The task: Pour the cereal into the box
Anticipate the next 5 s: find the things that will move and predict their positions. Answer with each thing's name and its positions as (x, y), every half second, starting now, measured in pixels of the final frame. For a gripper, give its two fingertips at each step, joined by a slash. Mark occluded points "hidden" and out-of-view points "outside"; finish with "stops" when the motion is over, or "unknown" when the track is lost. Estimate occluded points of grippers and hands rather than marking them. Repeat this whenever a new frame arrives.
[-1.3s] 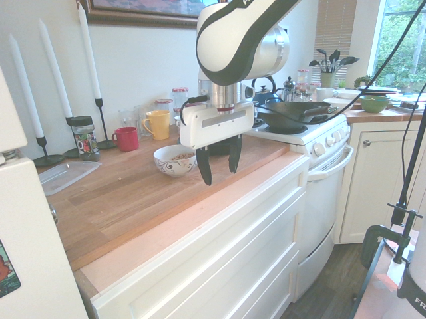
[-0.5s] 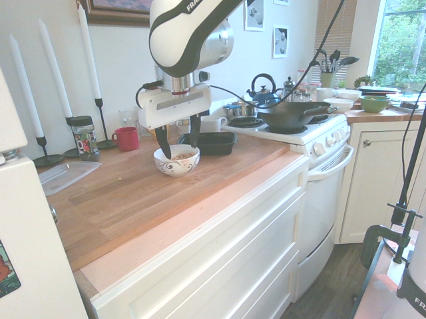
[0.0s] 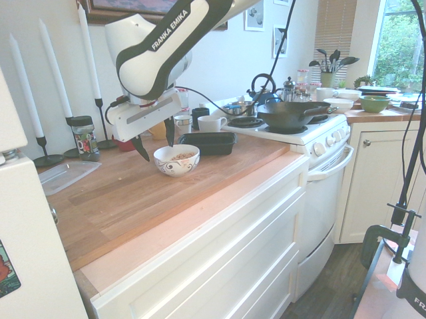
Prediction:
white patterned bowl: (176, 160) (177, 160) (177, 160) (179, 160) (182, 159) (185, 157) (188, 148) (190, 130) (191, 119) (191, 123) (191, 123)
robot gripper: (148, 161)/(171, 146) (153, 166)/(172, 151) (159, 171)/(173, 157) (164, 175)/(174, 161) (169, 175)/(175, 160) (171, 172)/(177, 157) (171, 157)/(178, 143) (171, 134)/(180, 121) (173, 117)/(185, 106) (175, 117)/(190, 108) (177, 113)/(194, 107)

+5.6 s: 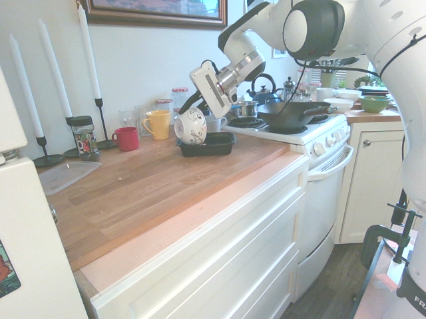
white patterned bowl: (190, 126) (190, 122) (189, 120) (190, 118) (193, 117) (177, 120) (173, 128) (162, 142) (152, 156) (146, 167) (145, 169)
robot gripper: (180, 113)/(196, 110) (182, 106)/(198, 106) (182, 103)/(199, 104) (183, 100)/(200, 103) (184, 99)/(201, 100) (161, 113)/(176, 105) (154, 131)/(163, 117) (143, 152)/(149, 135) (134, 170)/(138, 152) (131, 183)/(133, 166) (124, 178)/(135, 164)

